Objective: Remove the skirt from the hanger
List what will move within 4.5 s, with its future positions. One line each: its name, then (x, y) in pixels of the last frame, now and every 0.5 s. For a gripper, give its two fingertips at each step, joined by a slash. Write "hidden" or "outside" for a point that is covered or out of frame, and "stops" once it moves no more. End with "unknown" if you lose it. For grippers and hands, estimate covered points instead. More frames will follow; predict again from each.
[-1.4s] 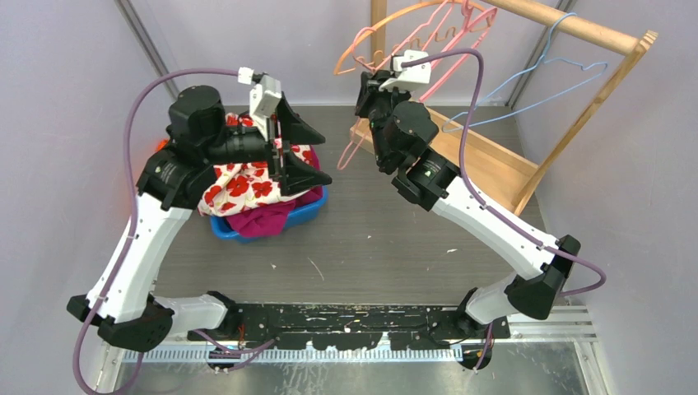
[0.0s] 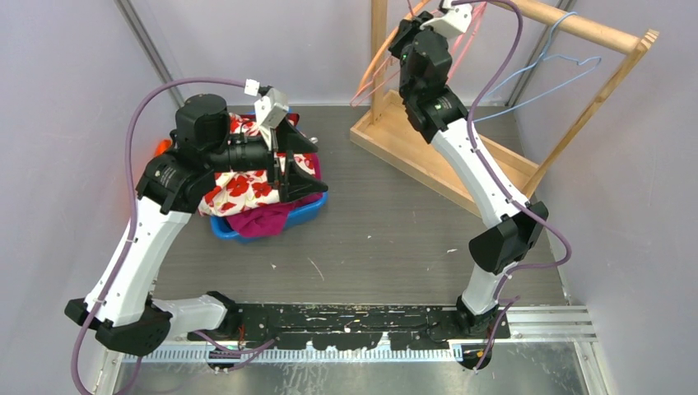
thin pink wire hanger: (401, 63) (420, 59) (435, 56) (434, 59) (434, 62) (437, 59) (440, 57) stops
orange hanger: (397, 47) (402, 42) (407, 37) (408, 38) (406, 35) (411, 36) (414, 38) (413, 46) stops
thick pink plastic hanger: (456, 53) (465, 56) (473, 60) stops
robot's left gripper: (319, 150)/(328, 185) (324, 150)/(334, 181) (330, 149)/(341, 177) (323, 146)/(339, 172) (302, 160)/(326, 180) (284, 164)/(314, 177) (276, 162)/(309, 171) (251, 149)/(282, 154) (238, 155)/(269, 156) (237, 162)/(269, 160)
robot's right gripper: (404, 22)/(405, 23) (427, 11)/(428, 12) (444, 14)/(444, 14) (439, 18)/(450, 28) (428, 17)/(450, 30) (418, 39)/(444, 50) (347, 99)/(377, 94) (349, 151)/(377, 137) (362, 152)/(393, 142) (358, 153)/(388, 144)

